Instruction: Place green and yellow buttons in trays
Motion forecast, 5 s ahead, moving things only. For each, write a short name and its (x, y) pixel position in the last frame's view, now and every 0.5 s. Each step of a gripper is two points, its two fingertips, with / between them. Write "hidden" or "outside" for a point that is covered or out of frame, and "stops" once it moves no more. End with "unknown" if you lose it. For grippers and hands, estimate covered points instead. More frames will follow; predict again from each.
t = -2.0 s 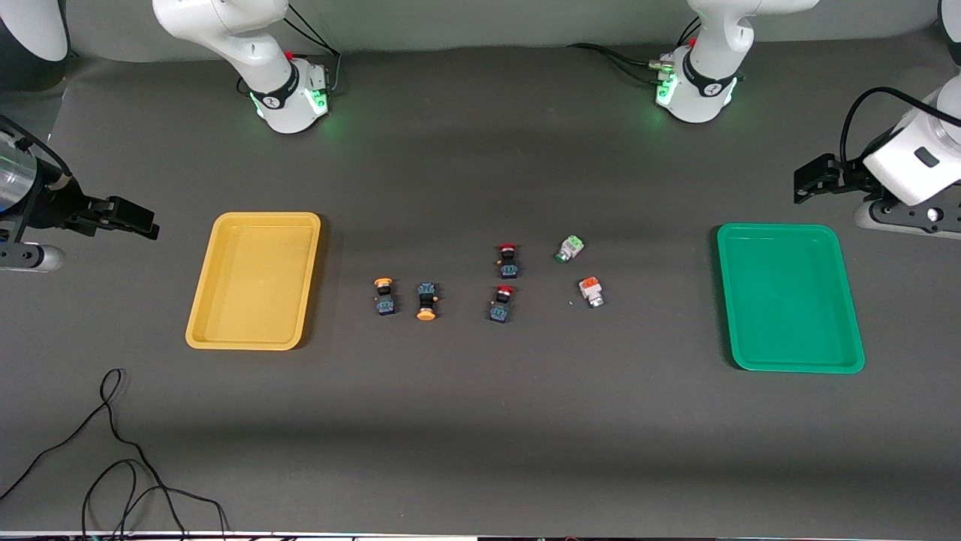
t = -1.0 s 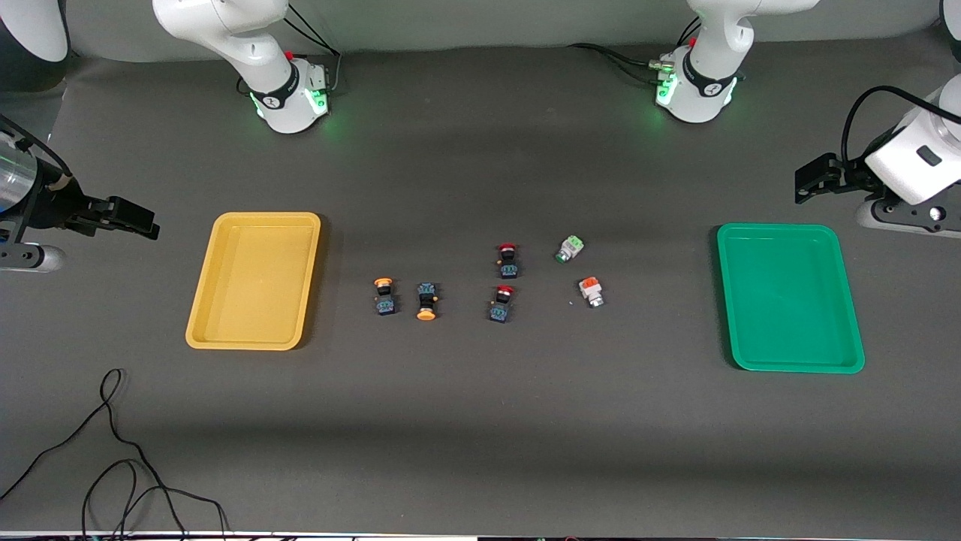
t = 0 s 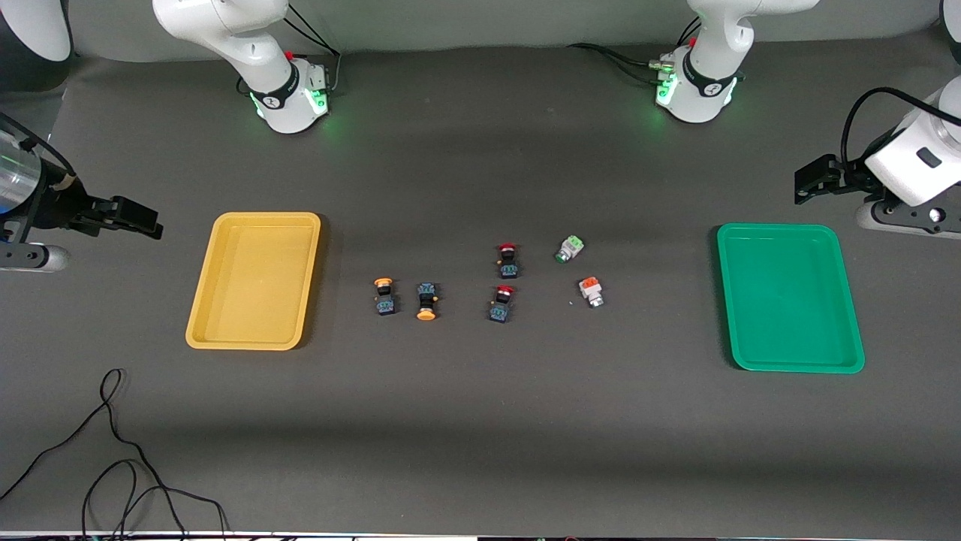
black button with yellow cap: (384, 296) (384, 296) (384, 296) (384, 296) (384, 296) (380, 295) (338, 289) (269, 285) stops
white and green button: (569, 248) (569, 248) (569, 248) (569, 248) (569, 248) (569, 248) (569, 251) (594, 250) (673, 246) (759, 273) (776, 296)
robot's left gripper: (799, 199)/(864, 206) (713, 199)/(773, 206) (582, 165)/(630, 183) (568, 175)/(610, 198) (560, 209)/(595, 230) (553, 226)/(586, 245) (562, 234)/(577, 242) (569, 236)/(586, 241) (696, 212)/(719, 209) (812, 249)/(834, 248) (757, 287)/(775, 288)
robot's right gripper: (102, 231)/(159, 234) (183, 224)/(238, 225) (277, 259)/(326, 257) (341, 273)/(383, 269) (361, 297)/(399, 294) (372, 301)/(394, 299) (330, 287)/(349, 287) (249, 291)/(268, 290) (254, 290)/(275, 289) (247, 281)/(287, 280) (323, 275)/(365, 277)

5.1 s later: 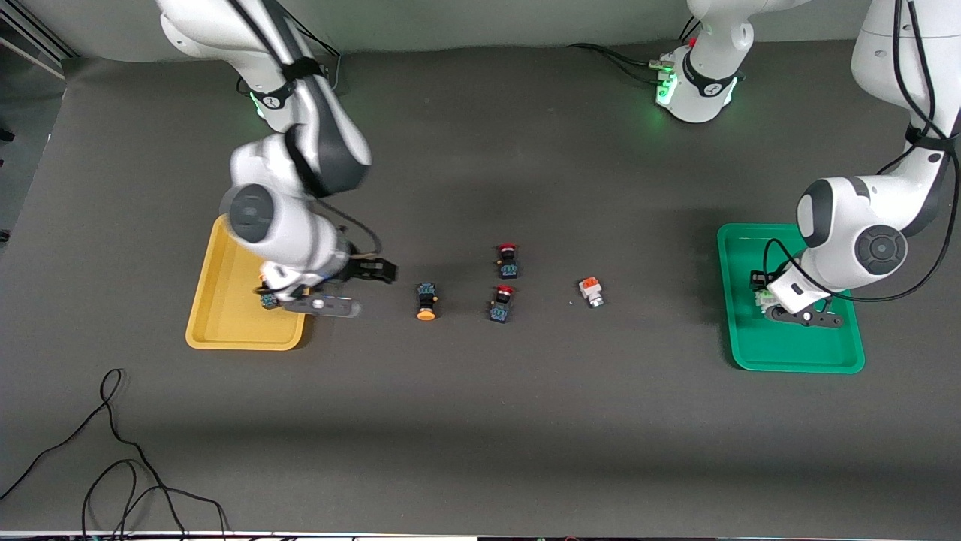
black button with yellow cap: (426, 301) (426, 301) (426, 301) (426, 301) (426, 301) (426, 301) (427, 302) (421, 305) (310, 296) (213, 289) (225, 292)
white and orange button: (592, 292) (592, 292) (592, 292) (592, 292) (592, 292) (592, 292) (605, 290) (652, 284) (737, 287) (811, 290) (800, 293)
robot's left gripper: (757, 288)/(777, 290) (802, 260)/(852, 267) (738, 269)/(788, 276) (590, 270)/(637, 264) (582, 279)/(622, 269) (573, 282)/(602, 274) (586, 293)/(602, 288) (651, 269)/(671, 264) (853, 246)/(875, 246) (798, 279)/(817, 281) (791, 284)/(818, 287)
robot's right gripper: (345, 276)/(388, 279) (400, 292)/(439, 295) (407, 302)/(442, 306) (413, 302)/(420, 302) (361, 280)/(367, 280) (408, 287)/(440, 289) (412, 293)/(447, 294) (421, 298)/(437, 299) (309, 292)/(328, 291) (201, 280)/(217, 276) (233, 289)/(248, 284)

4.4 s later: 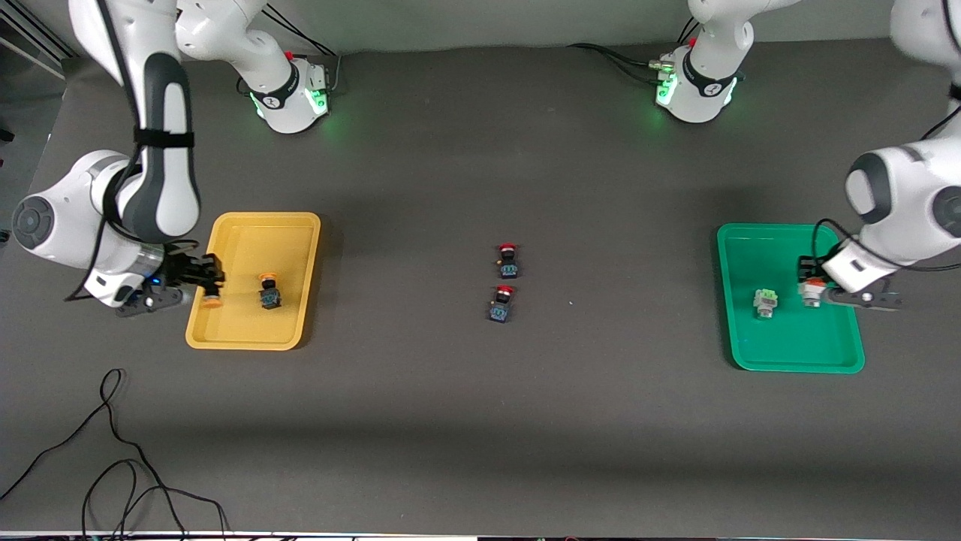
robot's left gripper: (803, 279)/(823, 281) (790, 283)/(814, 286) (859, 262)/(913, 266) (890, 207)/(950, 210) (800, 202)/(860, 199) (797, 196)/(858, 193) (794, 192)/(855, 189) (801, 193)/(865, 189) stops
robot's right gripper: (205, 282)/(221, 277) (231, 288)/(247, 283) (219, 289)/(236, 283) (191, 297)/(229, 284) (140, 264)/(189, 254) (80, 213)/(142, 207) (82, 205)/(143, 201) (84, 205)/(144, 200) (83, 222)/(143, 217) (61, 231)/(122, 224) (63, 217)/(123, 210)

